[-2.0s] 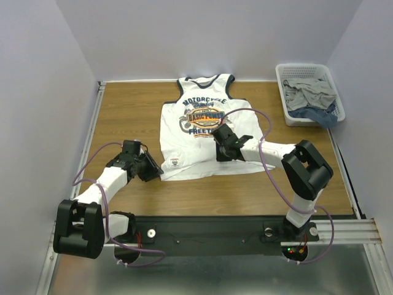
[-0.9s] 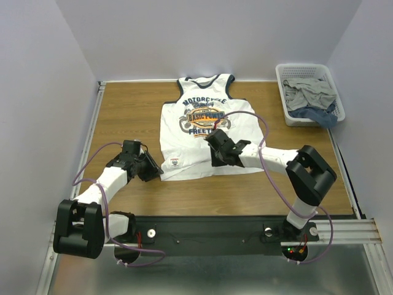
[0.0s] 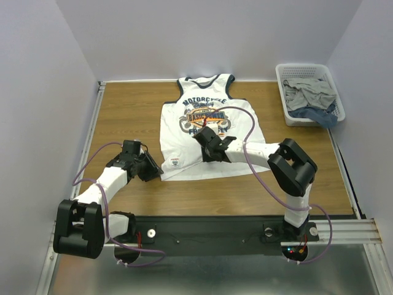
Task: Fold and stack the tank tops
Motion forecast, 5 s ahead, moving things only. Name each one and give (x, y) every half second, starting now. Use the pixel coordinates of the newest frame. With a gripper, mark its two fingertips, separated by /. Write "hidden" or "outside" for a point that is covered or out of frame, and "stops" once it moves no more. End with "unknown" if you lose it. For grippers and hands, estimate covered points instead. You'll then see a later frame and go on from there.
robot's right gripper: (206, 156)/(211, 155) (205, 149)/(212, 148) (204, 145)/(212, 144) (203, 153)/(210, 152) (200, 159)/(208, 157) (203, 158)/(204, 158) (205, 159)/(205, 159) (206, 172)/(206, 172) (205, 173)/(209, 172) (224, 161)/(230, 160) (241, 158)/(247, 158)

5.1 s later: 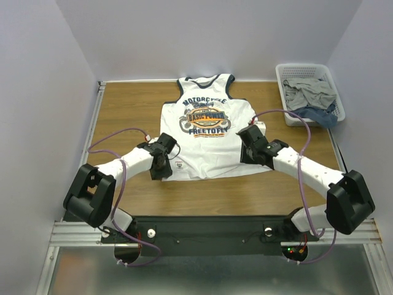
white printed tank top: (210, 133) (210, 133) (211, 132) (211, 132) (211, 131) (210, 130) (209, 130) (206, 131) (206, 131) (206, 127) (206, 121)
robot's left gripper: (159, 178)/(167, 176) (163, 174)/(163, 174) (162, 162)/(162, 162) (163, 161)/(163, 161) (158, 158)/(158, 158) (154, 157)/(154, 157) (154, 156)/(154, 156) (150, 155)/(150, 155) stops
robot's right gripper: (243, 158)/(250, 158) (258, 158)/(265, 160) (268, 163)/(275, 166) (267, 165)/(274, 168) (266, 168)/(274, 171) (265, 168)/(273, 171) (262, 169)/(268, 171) (261, 172)/(267, 175) (258, 177)/(263, 180) (260, 176)/(266, 179) (263, 161)/(263, 161)

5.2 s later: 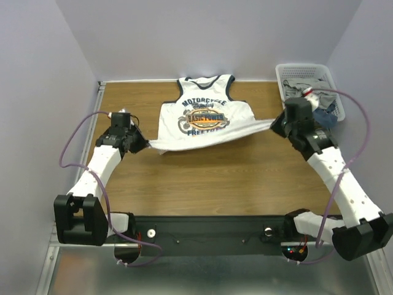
white printed tank top: (206, 118) (210, 92) (217, 86) (207, 99) (208, 56) (212, 71) (212, 108) (211, 133) (211, 141) stops
robot's left gripper: (148, 145)/(148, 145) (135, 91)/(135, 91) (105, 35)/(105, 35) (125, 9)/(125, 9) outside (133, 36)/(133, 36) (154, 138)/(154, 138) (151, 168)/(151, 168) (147, 178)/(147, 178) (141, 184)/(151, 174) (166, 139)/(171, 136)
robot's right gripper: (276, 123)/(276, 123) (299, 66)/(299, 66) (352, 22)/(352, 22) (291, 14)/(291, 14) outside (291, 33)/(291, 33) (272, 137)/(272, 137) (266, 175)/(266, 175) (270, 186)/(271, 188) (267, 178)/(274, 185) (260, 147)/(266, 152)

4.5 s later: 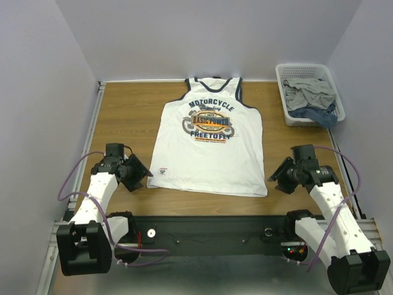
white printed tank top: (210, 143) (210, 143) (210, 143) (217, 145) (221, 147) stops
robot's left gripper: (142, 185)/(152, 175) (163, 140)/(168, 136) (181, 160)/(186, 158) (191, 173)/(196, 171) (192, 183)/(201, 180) (166, 118)/(173, 113) (159, 127)/(165, 123) (155, 124)/(162, 120) stops
robot's right gripper: (268, 179)/(275, 187) (260, 150)/(266, 156) (255, 127)/(260, 131) (264, 123)/(270, 127) (266, 121)/(276, 126) (218, 136)/(229, 138) (170, 191)/(177, 189) (163, 201)/(168, 199) (164, 204)/(170, 201) (160, 202)/(167, 199) (161, 202)/(166, 200)

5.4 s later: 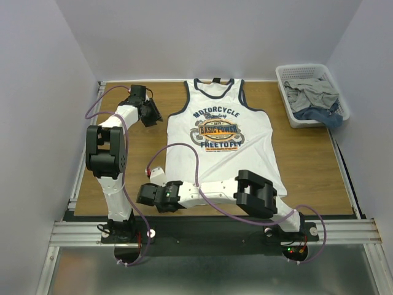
white printed tank top: (222, 148) (222, 148) (223, 149) (223, 149) (223, 149) (210, 151) (206, 149) (210, 148) (210, 148) (208, 149) (201, 149)
robot's left gripper: (156, 123)/(162, 120) (156, 130)/(165, 124) (166, 133)/(174, 126) (166, 131)/(173, 127) (168, 130)/(170, 129) (158, 124)/(158, 124) (153, 112)/(153, 112) (178, 108)/(178, 108) (165, 119)/(165, 119) (149, 124)/(149, 124) (144, 123)/(144, 123)
robot's right gripper: (164, 203)/(166, 202) (183, 204)/(183, 204) (185, 208)/(185, 208) (184, 207)/(184, 207) (183, 205)/(183, 205) (167, 216)/(167, 216) (164, 203)/(164, 203) (184, 199)/(184, 199) (195, 202)/(195, 202) (191, 203)/(191, 203) (162, 210)/(162, 210)

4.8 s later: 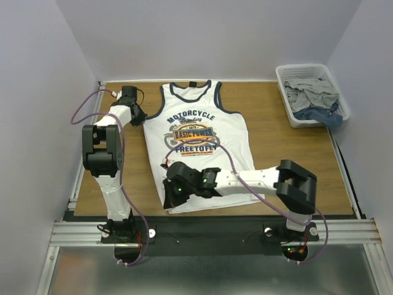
white printed tank top: (200, 149) (202, 149) (215, 145) (203, 149) (197, 151) (195, 151) (199, 150) (203, 149) (206, 149) stops
robot's left gripper: (143, 122)/(143, 122) (150, 124)/(150, 124) (174, 125)/(174, 125) (147, 128)/(147, 128) (142, 127)/(142, 127) (140, 120)/(140, 120) (154, 113)/(154, 113) (174, 116)/(174, 116) (180, 117)/(180, 117) (184, 117)/(184, 117) (183, 120)/(191, 116)
robot's right gripper: (165, 208)/(165, 208) (179, 204)/(179, 204) (214, 196)/(214, 196) (176, 209)/(176, 209) (151, 214)/(151, 214) (142, 211)/(142, 211) (157, 207)/(157, 207) (178, 209)/(178, 209) (187, 209)/(187, 209) (193, 210)/(193, 210) (194, 208)/(199, 207)

